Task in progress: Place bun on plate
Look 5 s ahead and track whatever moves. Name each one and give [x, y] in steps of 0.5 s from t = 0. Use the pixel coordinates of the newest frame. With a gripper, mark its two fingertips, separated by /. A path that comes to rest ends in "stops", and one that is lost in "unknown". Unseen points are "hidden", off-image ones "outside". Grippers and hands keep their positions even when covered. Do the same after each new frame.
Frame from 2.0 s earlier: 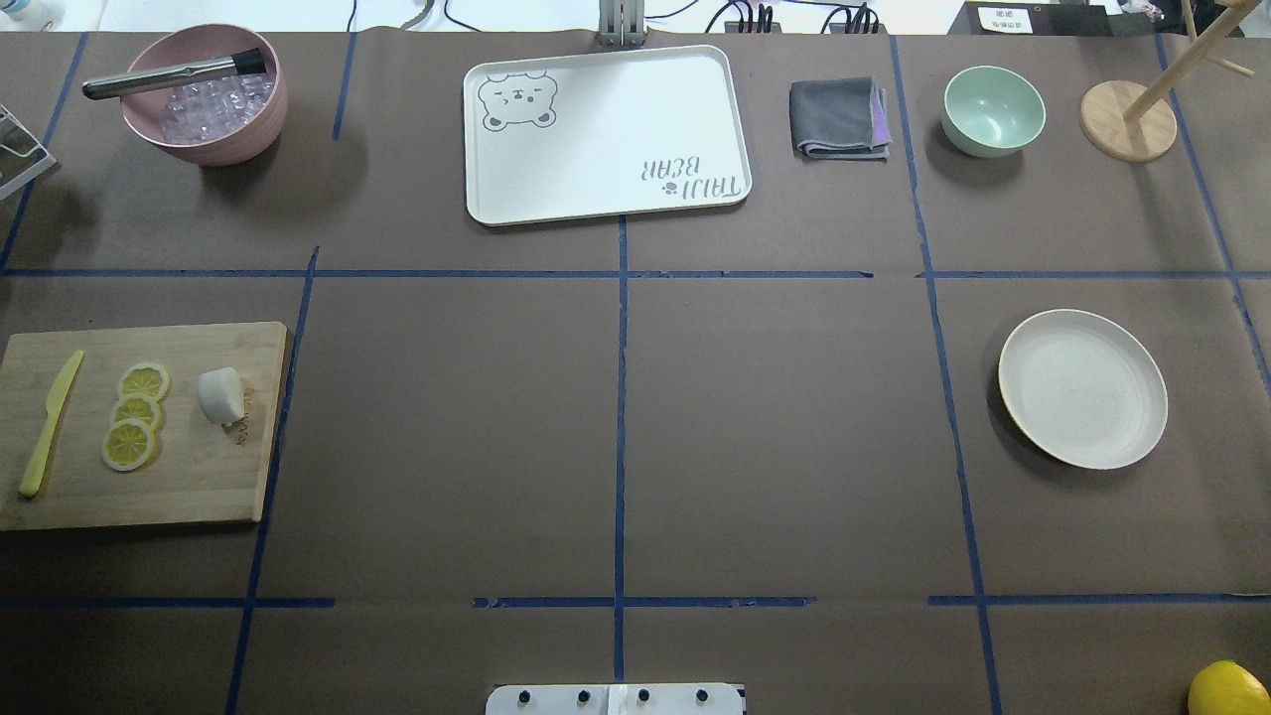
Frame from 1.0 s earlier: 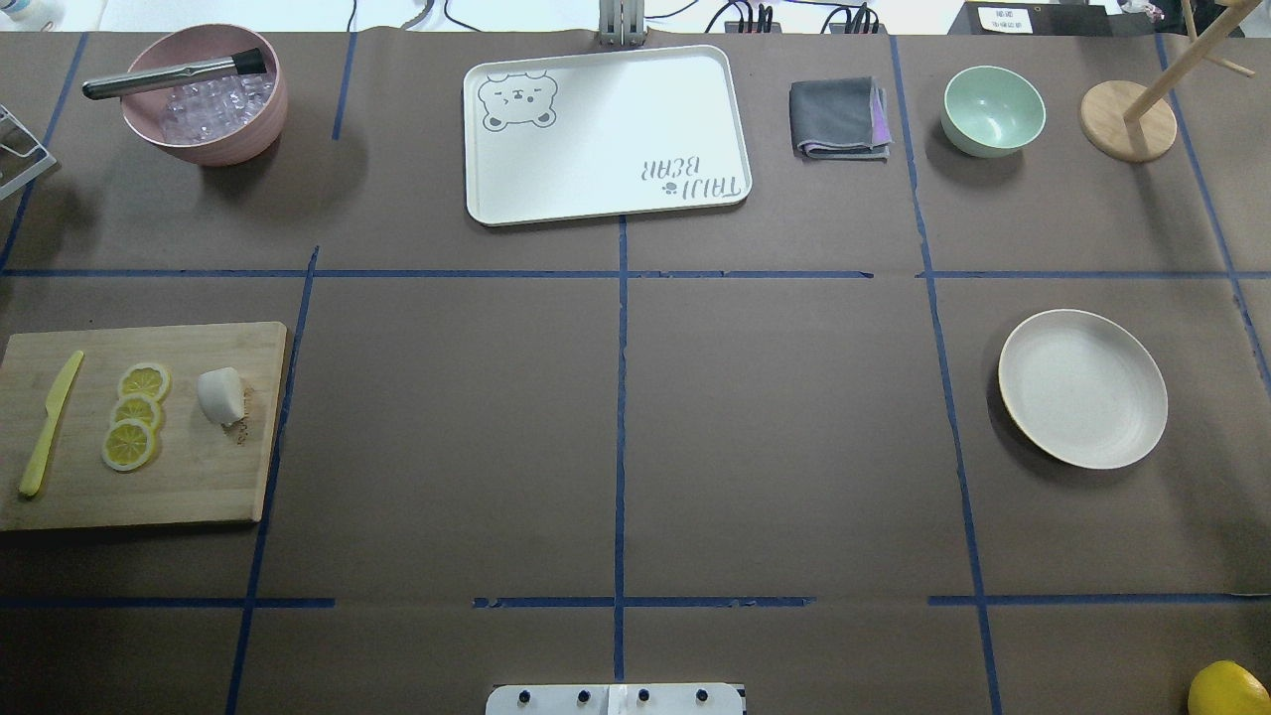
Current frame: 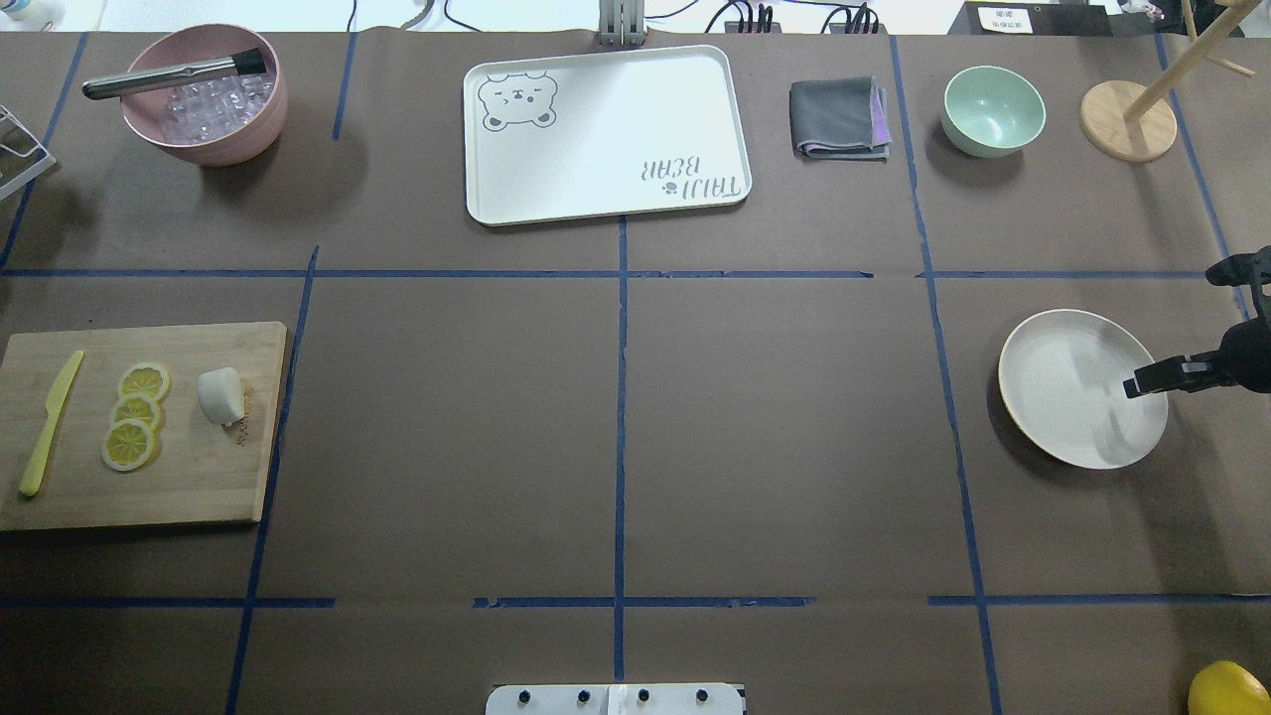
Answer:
round cream plate: [1082, 387] [1069, 389] [1013, 369] [864, 325] [711, 333] [631, 375] [622, 381] stops
robot's right gripper: [1127, 389]/[1185, 383] [1139, 394]/[1153, 393] [1085, 354]/[1089, 354] [936, 296]/[939, 295] [770, 332]/[773, 333] [703, 371]/[707, 371] [692, 374]/[724, 378] [780, 282]/[852, 284] [998, 184]/[1072, 167] [1241, 184]/outside outside

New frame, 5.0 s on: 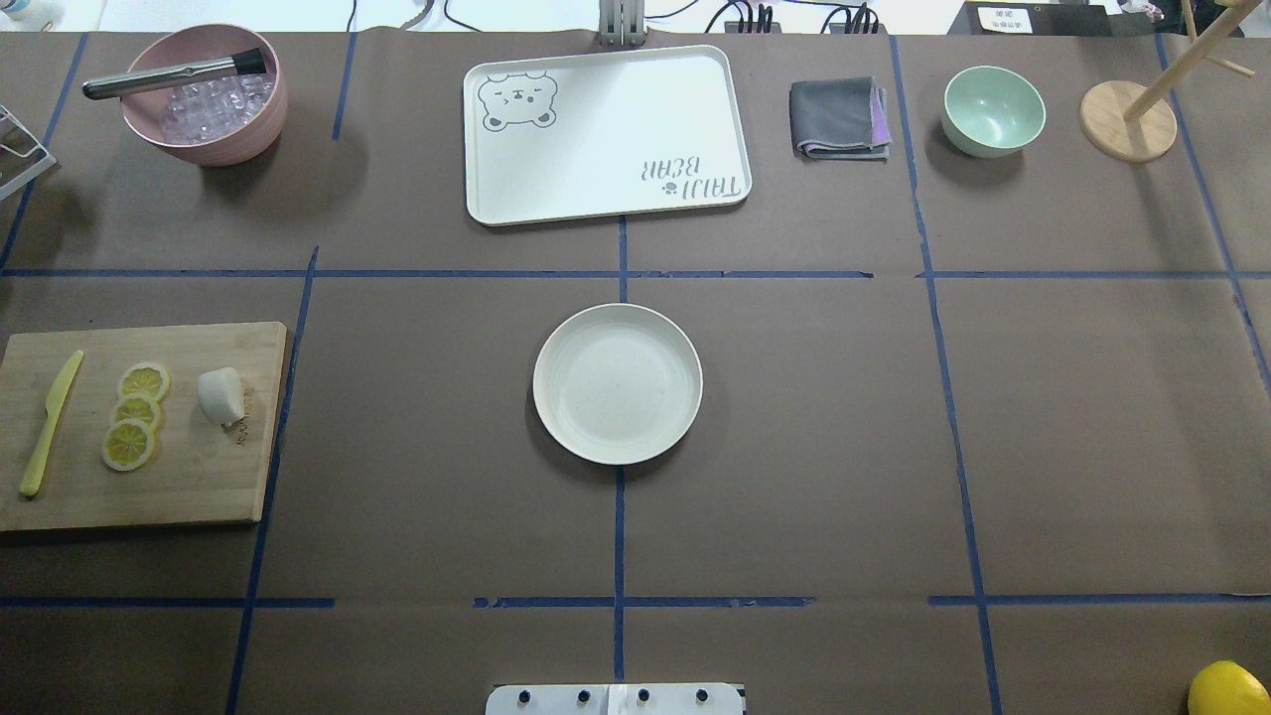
white bun: [222, 395] [222, 395] [222, 395] [222, 397] [238, 391] [309, 370] [485, 366] [604, 376] [626, 385] stops
robot's left gripper: outside outside/[67, 280] [158, 358]/[232, 354] [186, 392]/[257, 385] [222, 394]/[244, 392] [301, 353]/[320, 352] [464, 344]/[487, 342] [609, 370]/[631, 368] [610, 382]/[646, 379] [555, 349]/[628, 346] [358, 304]/[435, 316]

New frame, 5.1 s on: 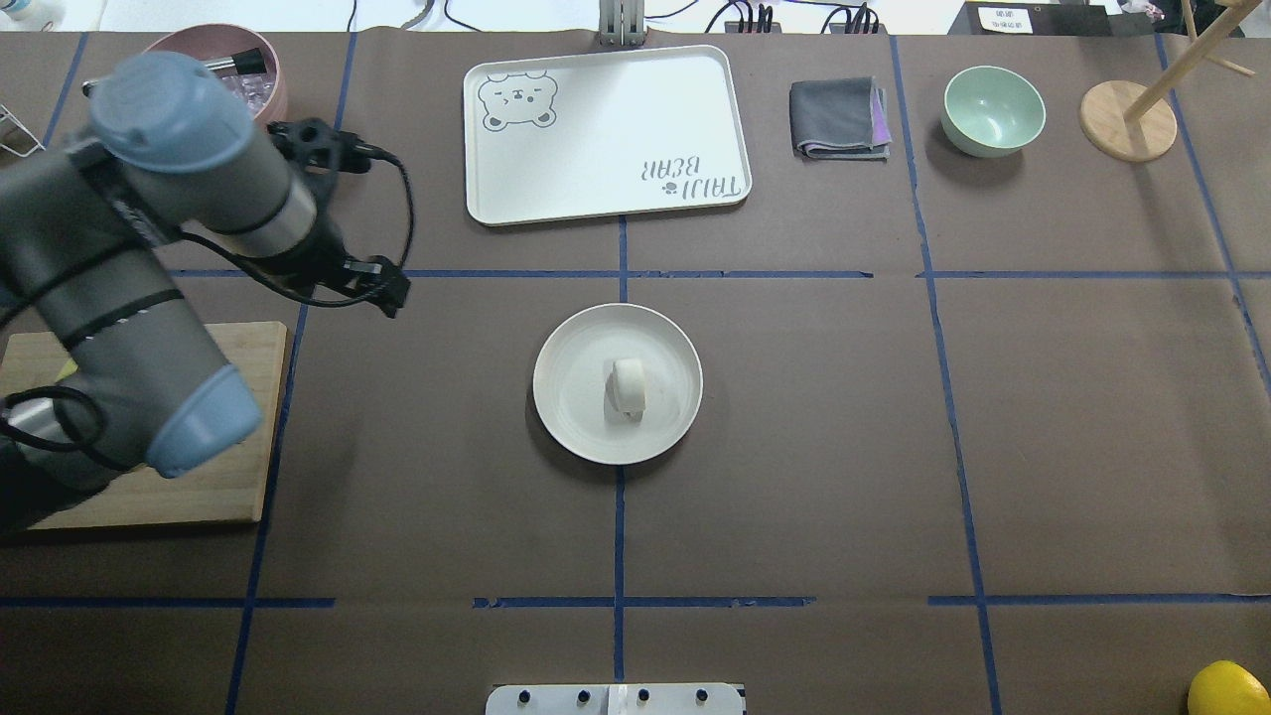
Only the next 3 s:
robot's left gripper: [307, 292]/[384, 307] [5, 248]/[77, 278] outside outside outside stops

